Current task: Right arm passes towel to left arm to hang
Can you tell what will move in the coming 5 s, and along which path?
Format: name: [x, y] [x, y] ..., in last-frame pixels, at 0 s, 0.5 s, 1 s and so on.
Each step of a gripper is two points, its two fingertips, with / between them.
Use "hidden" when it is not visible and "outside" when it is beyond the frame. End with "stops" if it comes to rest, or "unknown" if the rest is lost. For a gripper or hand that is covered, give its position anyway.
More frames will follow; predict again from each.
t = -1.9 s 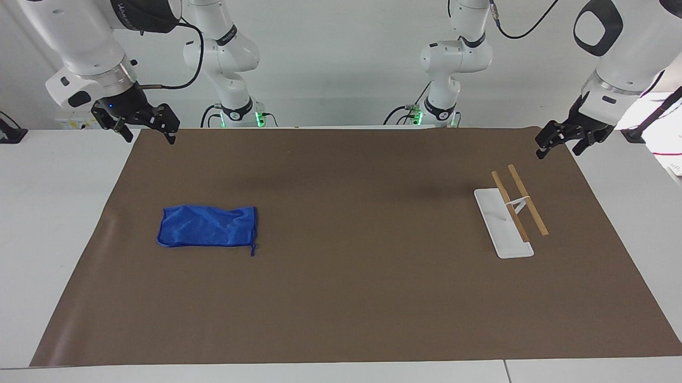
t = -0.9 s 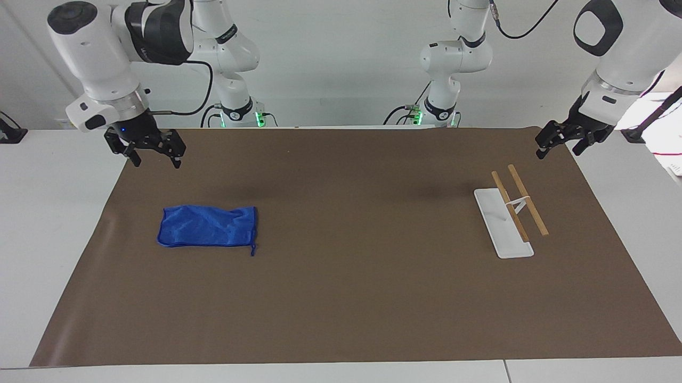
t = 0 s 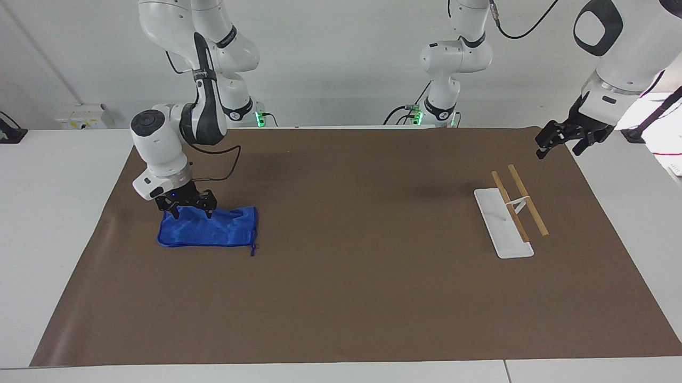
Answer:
blue towel: [208, 227] [208, 227] [212, 227] [222, 219] [253, 211] [309, 207] [371, 199] [405, 191] stops
robot's left gripper: [542, 156]/[575, 153] [541, 156]/[575, 153] [541, 156]/[575, 153] [541, 156]/[575, 153] [540, 156]/[574, 153] [519, 160]/[548, 158] [462, 181]/[480, 171] [439, 197]/[440, 175] [439, 212]/[433, 187] [426, 224]/[417, 199] [417, 223]/[413, 214]
robot's right gripper: [178, 217]/[209, 217] [183, 227]/[211, 225] [195, 227]/[199, 227] [206, 218]/[207, 218] [233, 194]/[235, 194] [300, 201]/[301, 201] [367, 190]/[368, 190] [400, 181]/[400, 182] stops

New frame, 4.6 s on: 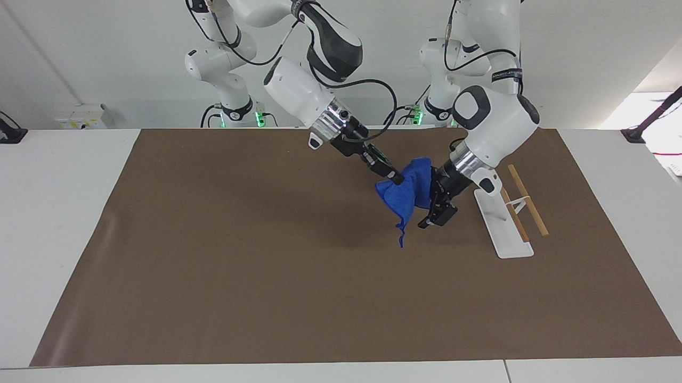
blue towel: [408, 190] [409, 193] [417, 204] [442, 225] [485, 222] [519, 215] [533, 213] [532, 214] [525, 216] stops
robot's left gripper: [423, 226]/[413, 201] [417, 222]/[415, 216] [432, 218]/[432, 218] [452, 217]/[452, 217] [499, 211]/[499, 211] [547, 203]/[546, 203] [576, 200]/[576, 199] [573, 200]/[572, 200] [558, 200]/[557, 199] [564, 197]/[564, 196] [584, 202]/[569, 188]
robot's right gripper: [400, 181]/[400, 182] [399, 182]/[399, 183] [397, 183]/[398, 185] [344, 207]/[359, 212] [256, 224]/[285, 228] [190, 202]/[226, 206] [131, 154]/[168, 159] [132, 144]/[170, 149] [132, 143]/[170, 149] [141, 143]/[179, 149] [160, 142]/[198, 148]

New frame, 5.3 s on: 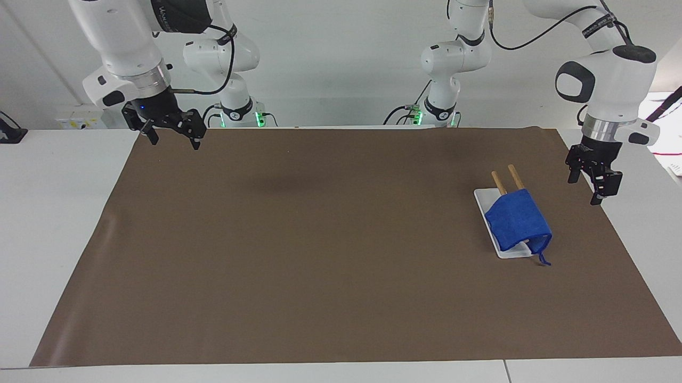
robot's left gripper: [596, 203]/[575, 184] [577, 213]/[568, 191] [554, 200]/[571, 183] [549, 174]/[578, 164] [545, 157]/[578, 153] [542, 153]/[575, 149] stops

